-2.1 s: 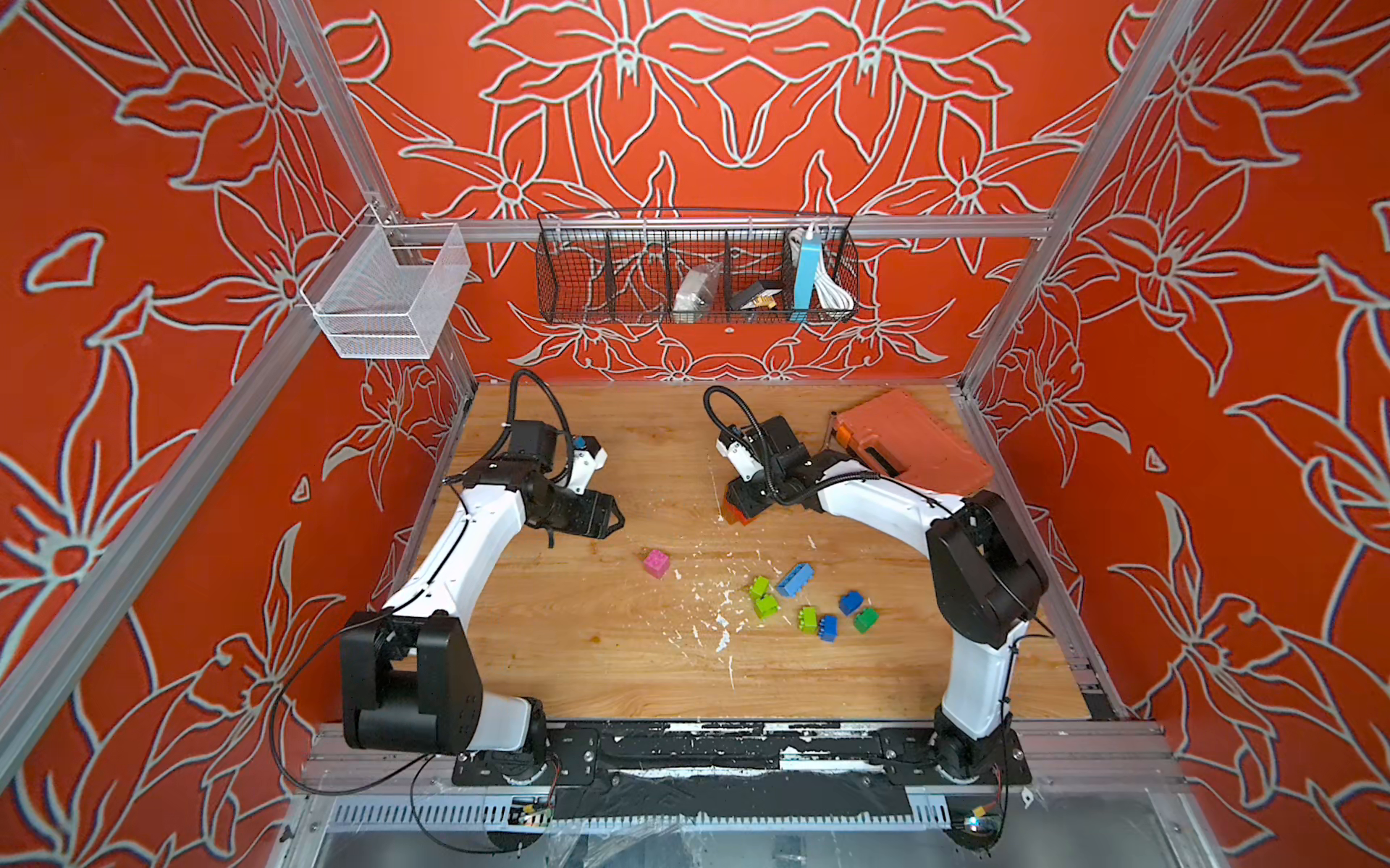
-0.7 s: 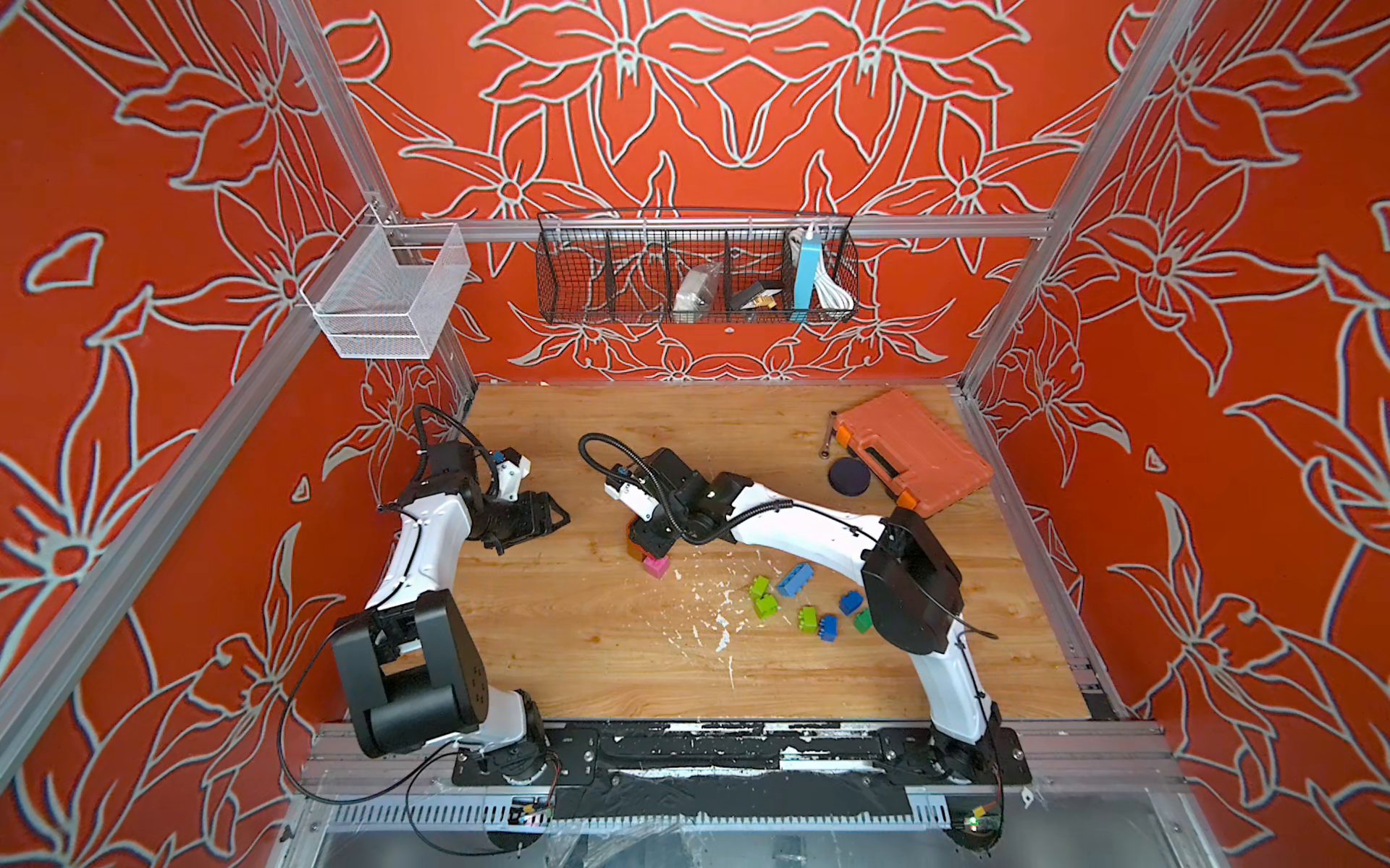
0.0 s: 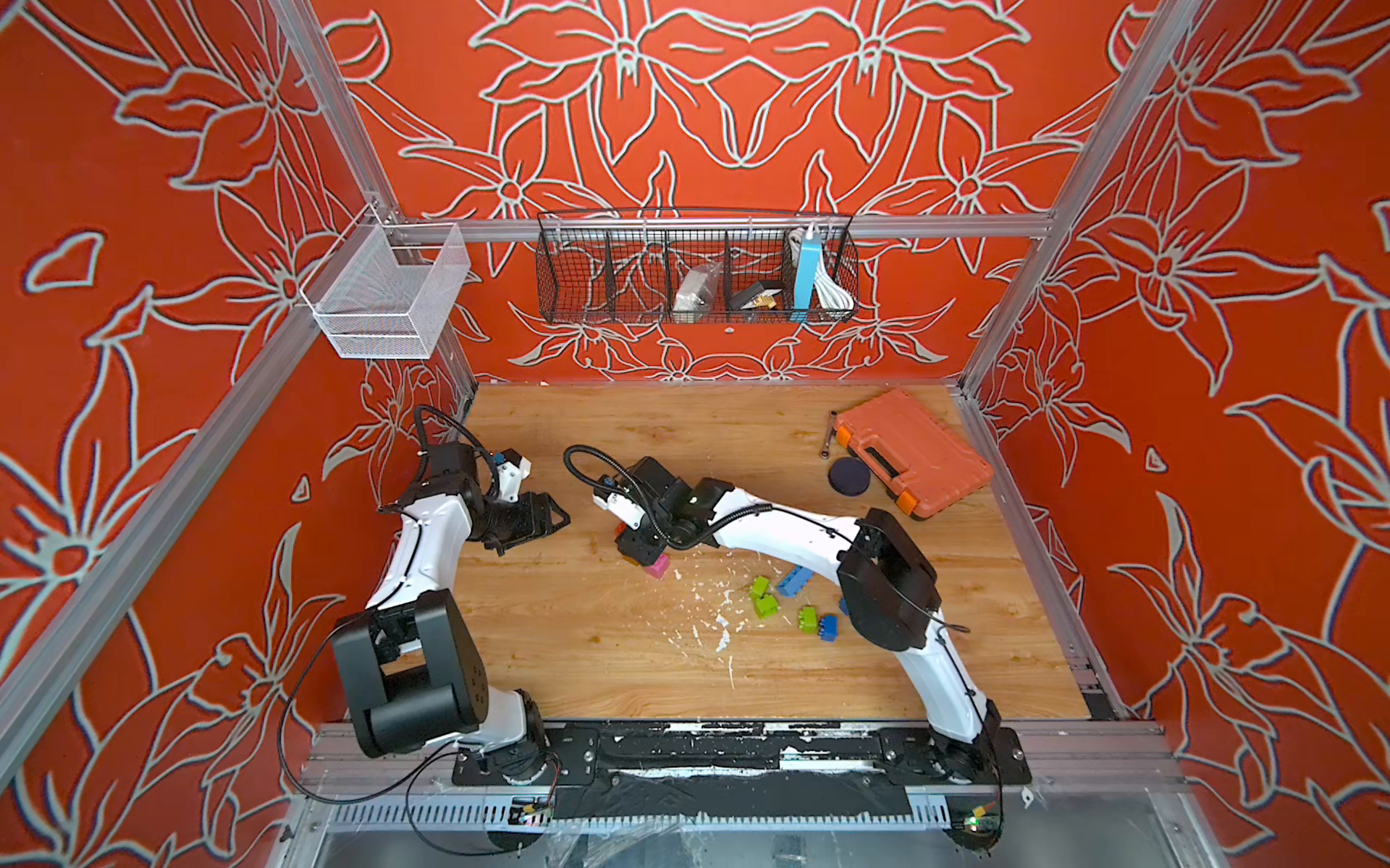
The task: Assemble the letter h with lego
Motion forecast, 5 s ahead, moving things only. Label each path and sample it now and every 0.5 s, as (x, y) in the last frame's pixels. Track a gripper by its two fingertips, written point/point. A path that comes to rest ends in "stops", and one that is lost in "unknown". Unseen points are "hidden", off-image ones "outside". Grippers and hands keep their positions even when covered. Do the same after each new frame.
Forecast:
left gripper: (569, 512)/(563, 525) (573, 512)/(567, 525) (596, 504)/(590, 519) (610, 506)/(600, 522) (614, 509)/(604, 527) (618, 513)/(609, 530) (623, 518)/(614, 533) (626, 522)/(618, 535) (628, 523)/(619, 536) (629, 522)/(621, 535) (617, 510)/(612, 525)
right gripper: (619, 545)/(645, 564) (623, 547)/(647, 566) (633, 552)/(655, 571) stops

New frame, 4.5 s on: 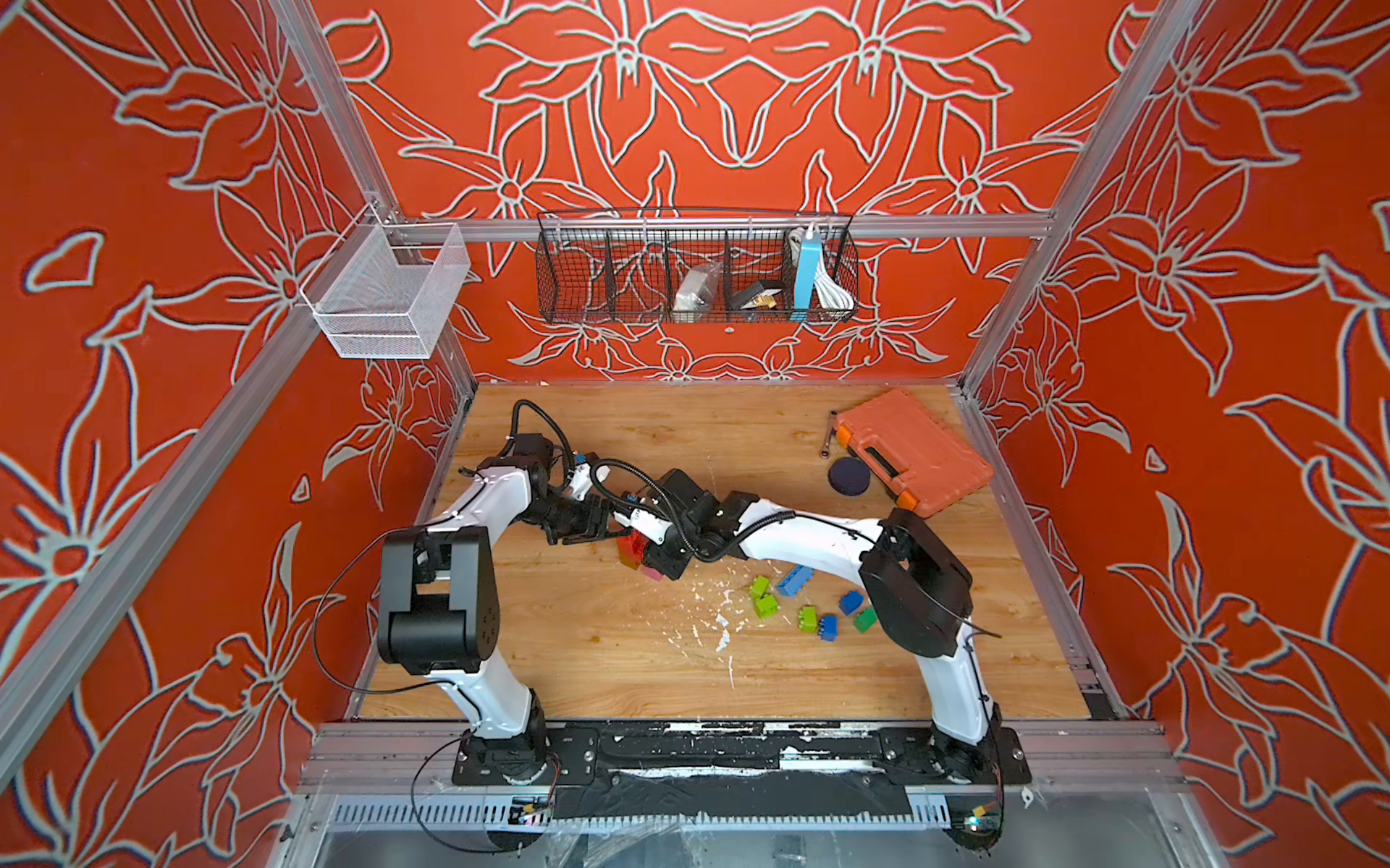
red and orange lego assembly: (632, 547) (629, 544) (611, 552) (597, 556) stops
pink lego brick: (652, 569) (650, 569) (633, 579) (614, 586) stops
lime green lego brick: (758, 586) (758, 586) (758, 586) (758, 586) (758, 586) (758, 586) hidden hidden hidden (675, 575) (675, 575)
left gripper: (630, 523)/(621, 536) (618, 511)/(612, 526) (595, 493)/(595, 507) (581, 484)/(585, 497) (583, 491)/(586, 504) (601, 508)/(601, 521) (634, 532)/(628, 549) (642, 538)/(636, 551) stops
right gripper: (645, 558)/(667, 577) (642, 555)/(664, 574) (626, 559)/(640, 576) (611, 560)/(621, 572) (634, 552)/(645, 563) (701, 552)/(719, 565) (741, 578)/(760, 597) (735, 577)/(754, 597) (700, 581)/(720, 583) (673, 585)/(692, 573) (702, 593)/(721, 593)

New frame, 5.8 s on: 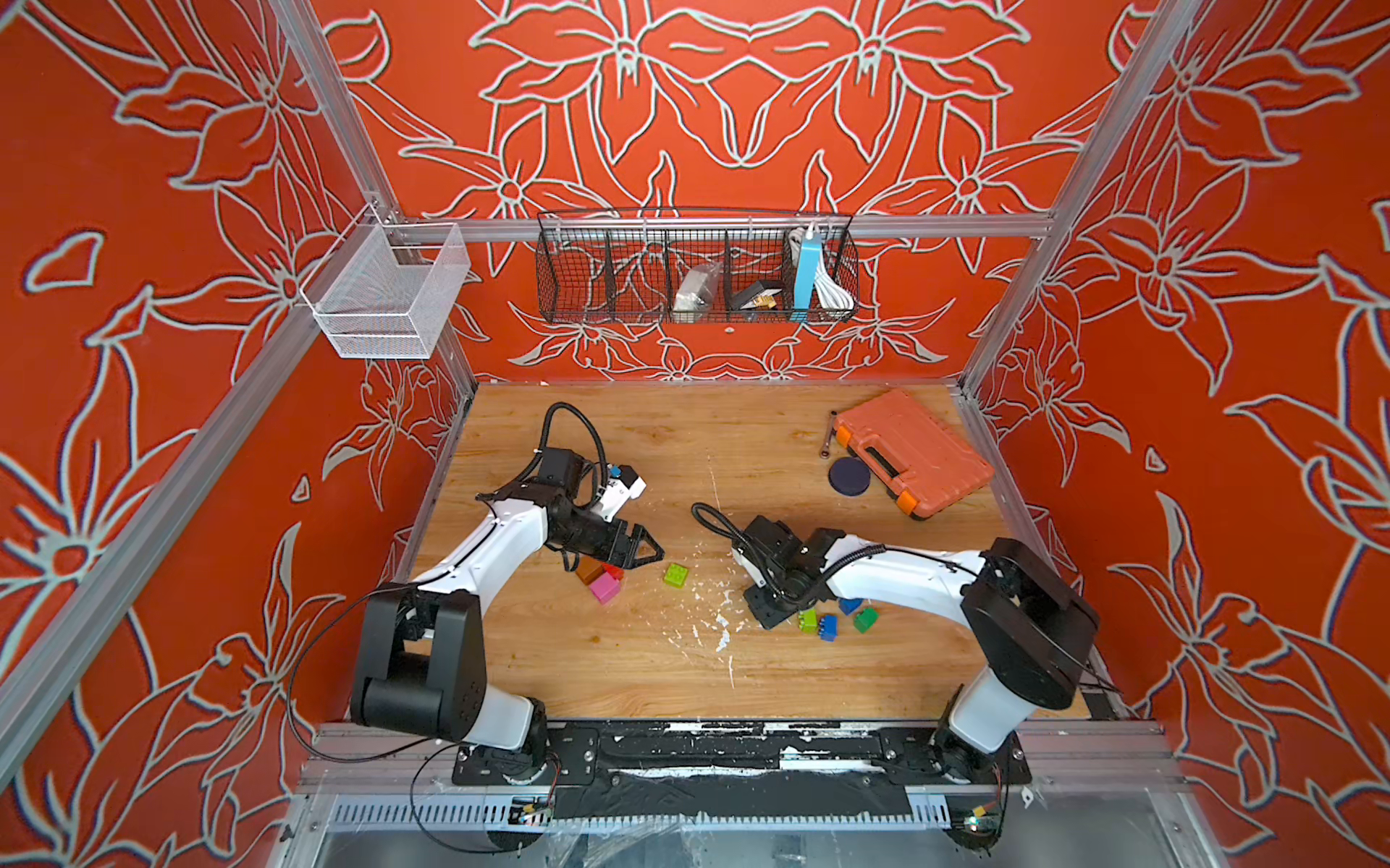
lime green lego brick: hidden (728, 571) (700, 557) (682, 557) (680, 560) hidden hidden hidden (697, 542) stops
left gripper: (660, 549)/(656, 562) (688, 540)/(688, 553) (697, 549)/(690, 565) (693, 556)/(685, 568) (690, 562)/(680, 573) (684, 569)/(669, 577) (701, 542)/(684, 548) (705, 552)/(687, 557) (691, 576)/(673, 582) (696, 560)/(679, 566) (703, 543)/(685, 548)
right gripper: (751, 608)/(769, 625) (719, 579)/(736, 571) (694, 569)/(707, 552) (687, 576)/(700, 553) (705, 591)/(717, 559) (730, 599)/(741, 569) (739, 595)/(750, 569) (749, 589)/(768, 571) (749, 595)/(767, 573) (757, 587)/(778, 572) (767, 580)/(790, 570)

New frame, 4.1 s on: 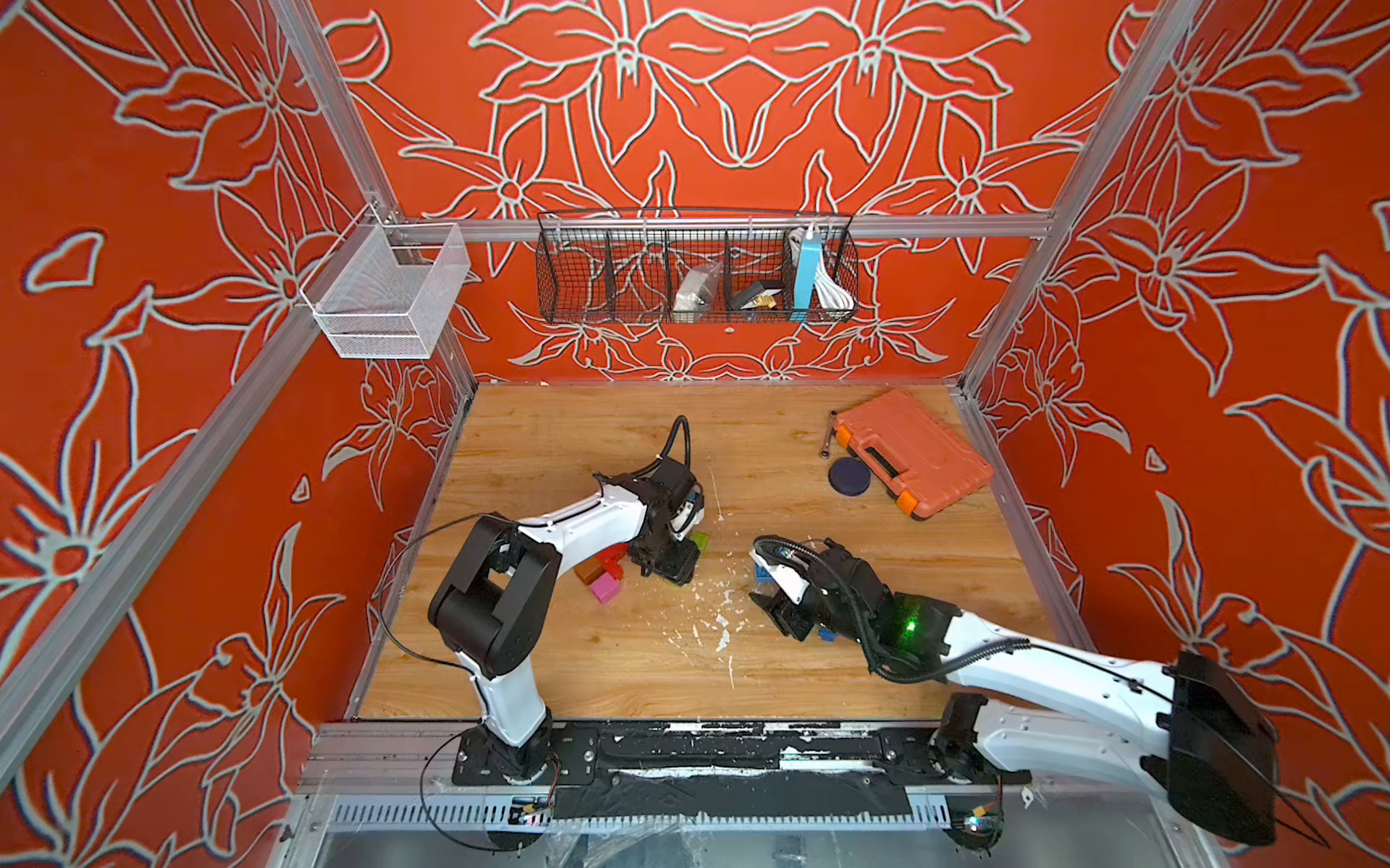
long light blue lego brick: (773, 571) (773, 571) (773, 571) (773, 571) (773, 571) (773, 571) (773, 571) (773, 571) hidden (754, 575) (720, 541)
left gripper: (691, 577)/(673, 582) (698, 556)/(680, 562) (704, 541)/(686, 545) (707, 539)/(688, 540) (708, 540)/(688, 540) (709, 542)/(690, 542) (707, 547)/(687, 548) (703, 550)/(684, 552) (681, 530)/(667, 538) (659, 516)/(656, 528) (673, 508)/(670, 519)
right gripper: (749, 595)/(767, 573) (759, 585)/(781, 571) (769, 581)/(791, 570) (773, 582)/(793, 569) (773, 582)/(793, 569) (768, 583)/(788, 567) (761, 577)/(781, 579) (758, 574)/(778, 595) (756, 581)/(776, 599) (749, 575)/(768, 594) (716, 543)/(730, 557)

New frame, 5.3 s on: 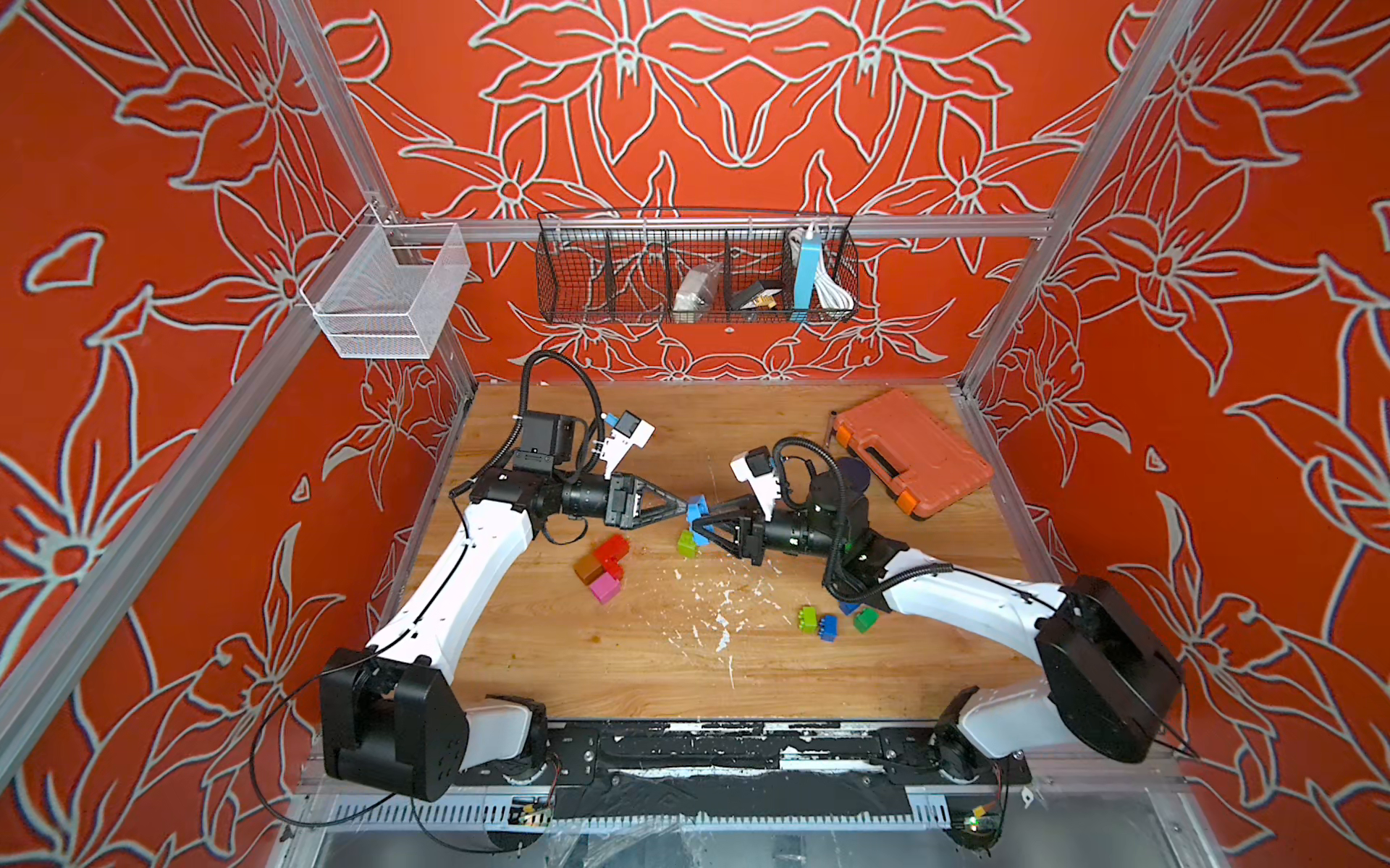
lime green lego brick: (688, 540) (688, 540) (688, 540) (688, 540) hidden hidden (688, 540) hidden (693, 551) (694, 564) (691, 580)
lime green lego brick: (688, 547) (688, 547) (688, 547) (688, 547) hidden hidden (688, 547) hidden (693, 556) (694, 570) (691, 589)
long light blue lego brick: (697, 519) (693, 519) (686, 525) (686, 550) (697, 590) hidden (699, 588) stops
left gripper: (684, 503)/(680, 514) (693, 504)/(688, 515) (694, 506)/(688, 517) (703, 531)/(688, 542) (723, 591)/(693, 600) (700, 583)/(675, 593) (627, 526)/(614, 545) (581, 506)/(574, 529) stops
right gripper: (695, 523)/(706, 534) (691, 521)/(700, 532) (691, 526)/(695, 538) (729, 526)/(731, 549) (788, 540)/(811, 579) (777, 546)/(799, 578) (716, 545)/(738, 565) (685, 541)/(706, 559) (683, 544)/(706, 563) (690, 560)/(709, 577) (693, 576)/(704, 594)

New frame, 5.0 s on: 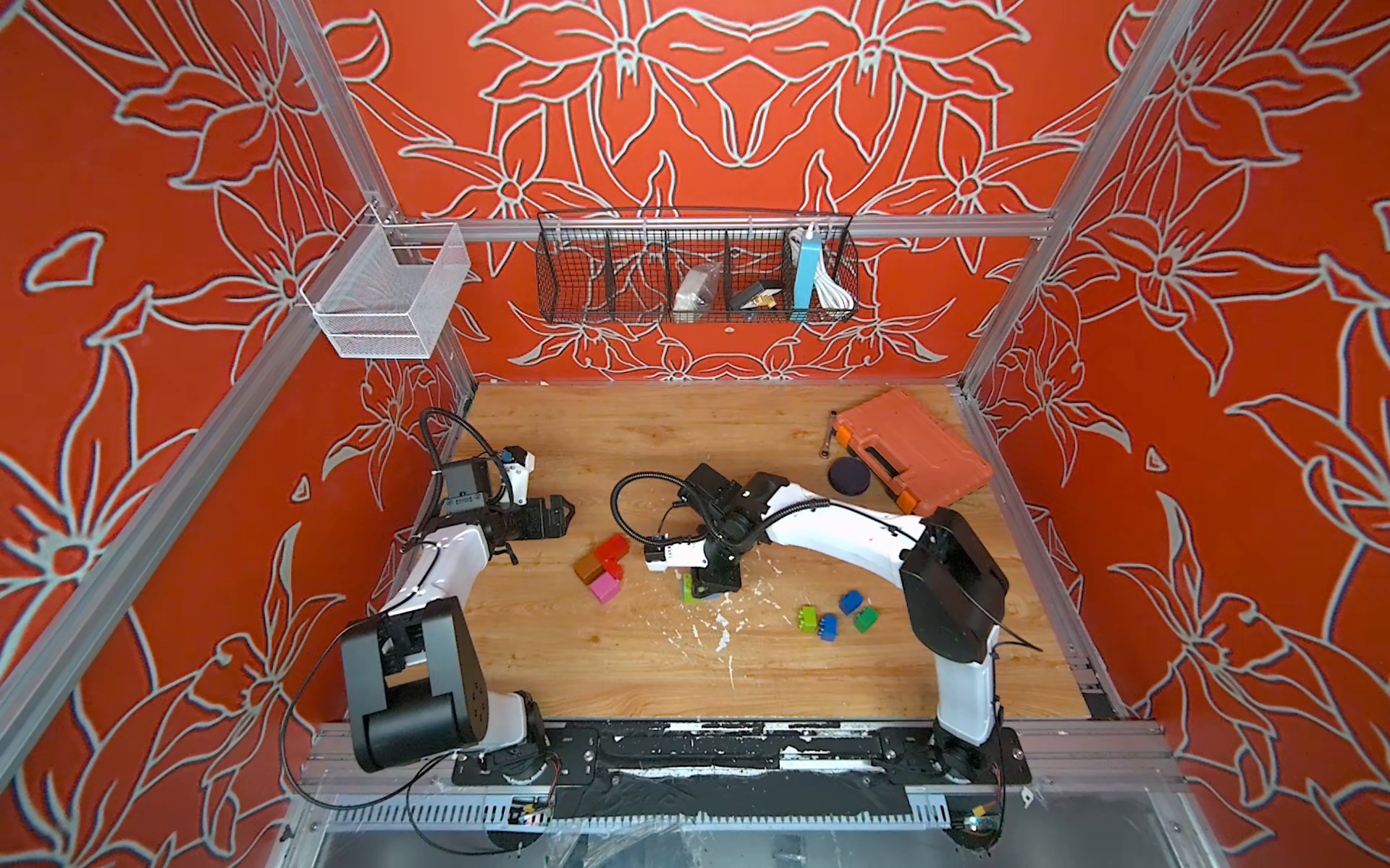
lime green lego brick: (691, 582) (688, 579) (688, 579) hidden hidden hidden hidden hidden (738, 528) (738, 525) hidden
lime green lego brick: (691, 590) (688, 586) (688, 586) hidden hidden hidden hidden hidden (738, 533) (738, 532) hidden
long light blue lego brick: (699, 588) (702, 592) (702, 592) (720, 572) (738, 552) (749, 540) (749, 540) (749, 540) (749, 540) (749, 540) hidden
lime green lego brick: (808, 618) (808, 618) (808, 618) (808, 618) (808, 618) (808, 618) hidden hidden hidden hidden (710, 579)
left gripper: (576, 508)/(567, 532) (576, 508)/(567, 532) (576, 508)/(567, 532) (576, 508)/(567, 532) (577, 508)/(567, 532) (579, 508)/(568, 533) (583, 510)/(571, 536) (586, 511)/(574, 539) (612, 517)/(611, 550) (663, 537)/(678, 572) (699, 564)/(708, 590)
right gripper: (693, 577)/(704, 595) (691, 575)/(704, 590) (691, 575)/(704, 590) (704, 557)/(721, 573) (717, 538)/(739, 555) (733, 539)/(757, 556) (752, 569)/(776, 584) (771, 598)/(794, 612) (764, 605)/(785, 618) (726, 584)/(742, 597) (702, 573)/(715, 586)

